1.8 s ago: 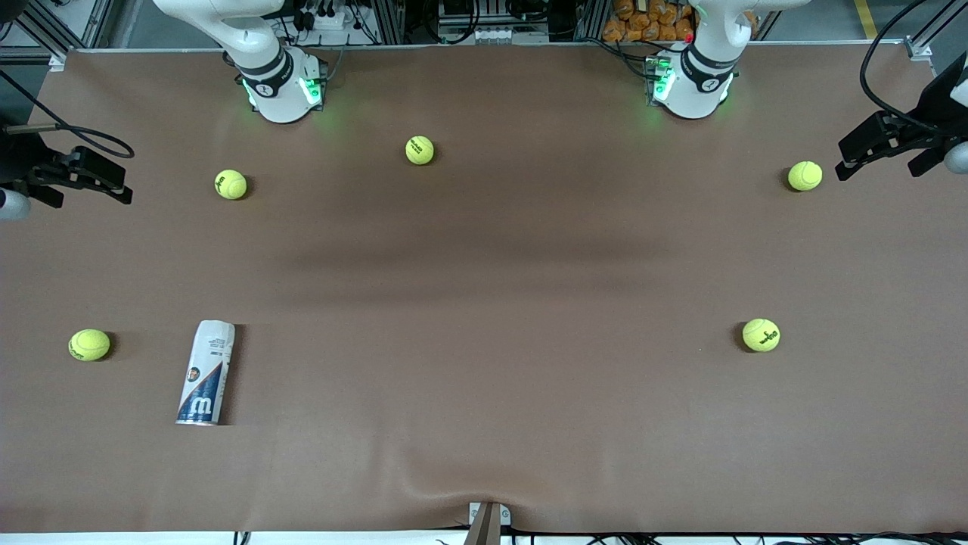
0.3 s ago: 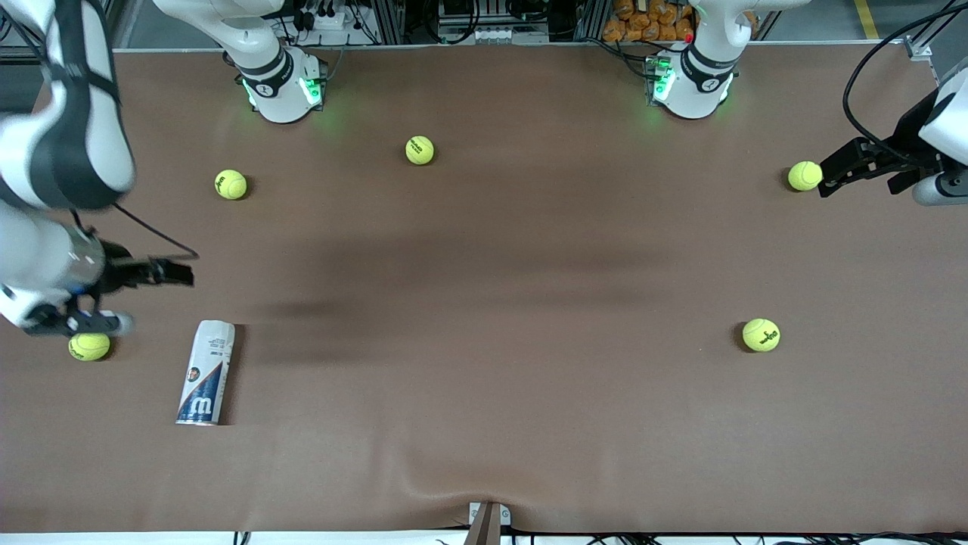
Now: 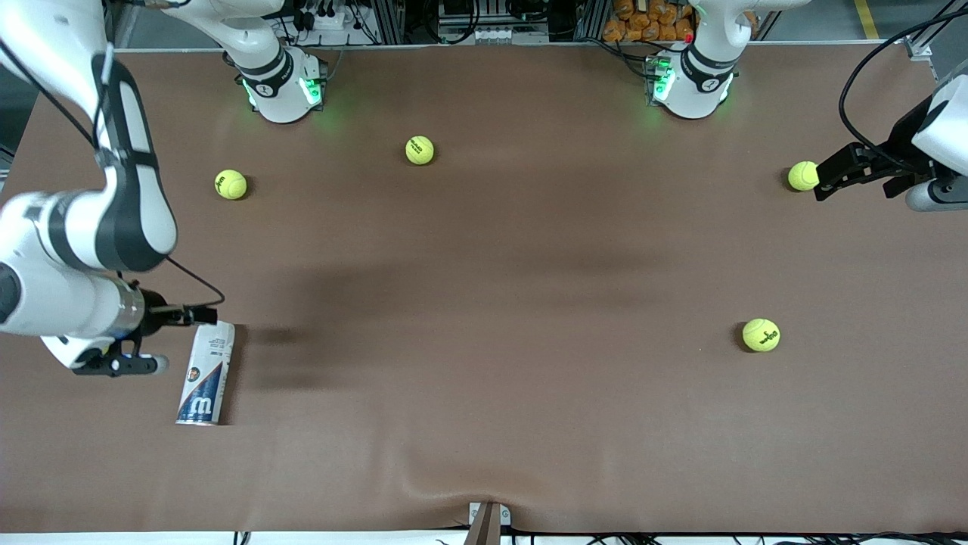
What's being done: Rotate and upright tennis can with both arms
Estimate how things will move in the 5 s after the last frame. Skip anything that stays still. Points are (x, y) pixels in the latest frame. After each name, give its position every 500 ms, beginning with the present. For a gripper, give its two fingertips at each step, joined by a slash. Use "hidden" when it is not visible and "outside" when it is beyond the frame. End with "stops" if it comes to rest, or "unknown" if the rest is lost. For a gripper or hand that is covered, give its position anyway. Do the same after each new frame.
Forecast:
white and blue tennis can: (206, 372) (206, 372) (205, 372) (203, 372) (214, 384) (260, 390) (368, 357) (450, 318) (471, 306) (472, 298) (473, 290)
robot's left gripper: (819, 196)/(883, 192) (817, 199)/(880, 196) (815, 201)/(878, 197) (814, 202)/(878, 199) (813, 203)/(877, 200) (813, 204)/(876, 201) (816, 204)/(879, 201) (821, 204)/(884, 201) (813, 206)/(874, 203) (748, 234)/(796, 233) (666, 287)/(697, 282)
robot's right gripper: (165, 321)/(212, 320) (170, 362)/(213, 358) (182, 372)/(223, 367) (186, 372)/(227, 367) (194, 380)/(223, 376) (237, 403)/(268, 385) (365, 371)/(381, 340) (454, 336)/(452, 305) (480, 323)/(471, 290) (463, 332)/(457, 293) (311, 355)/(332, 307)

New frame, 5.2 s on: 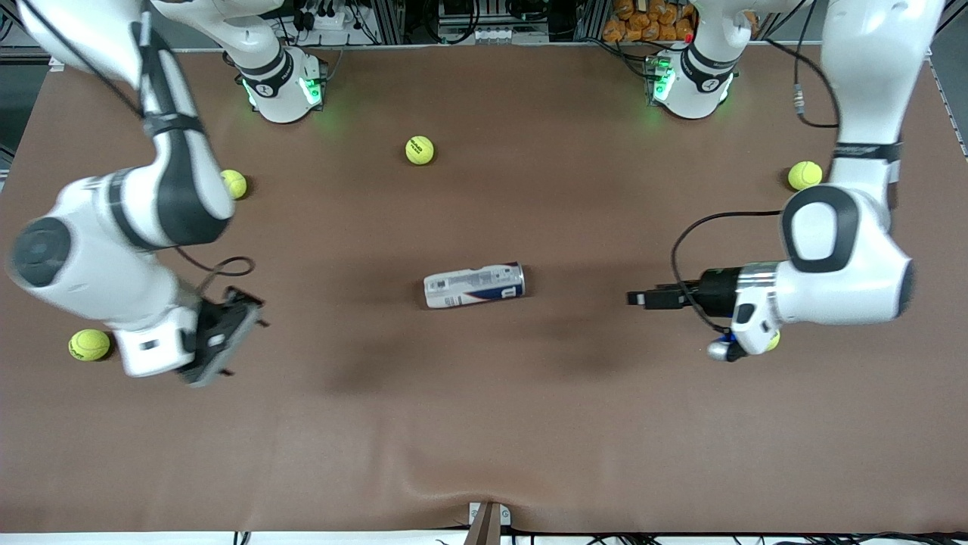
robot's left gripper: (631, 298)/(658, 290) (568, 303)/(586, 287) (543, 302)/(556, 289) (539, 303)/(548, 291) (530, 305)/(535, 292) (522, 302)/(526, 289) (517, 299)/(522, 287) (508, 298)/(511, 291) (498, 304)/(498, 304) stops
robot's right gripper: (230, 371)/(263, 326) (136, 354)/(190, 325) (58, 278)/(120, 268) outside/(44, 189) (25, 193)/(87, 193) (48, 195)/(111, 191) (56, 190)/(117, 185) (43, 186)/(103, 187) (30, 183)/(90, 186) (13, 181)/(76, 184) (12, 180)/(76, 183)

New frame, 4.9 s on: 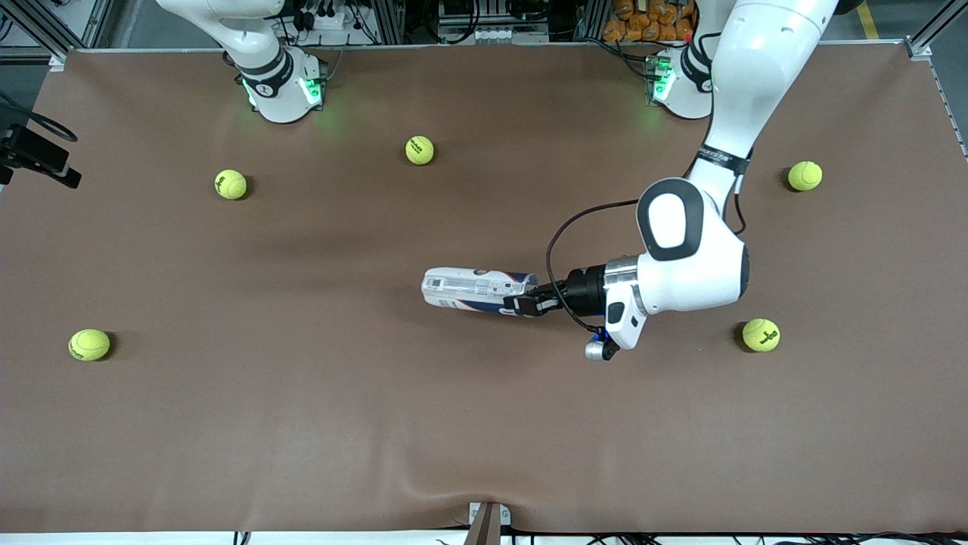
white and blue tennis can: (479, 291) (490, 275) (486, 254) stops
robot's left gripper: (504, 304)/(505, 303) (494, 282)/(496, 281) (465, 248)/(467, 248) (469, 246)/(471, 246) (459, 249)/(480, 245) (459, 227)/(507, 216) (536, 217)/(587, 195) (670, 207)/(733, 193) (755, 190)/(820, 185) (798, 175)/(862, 171) (817, 169)/(883, 163)

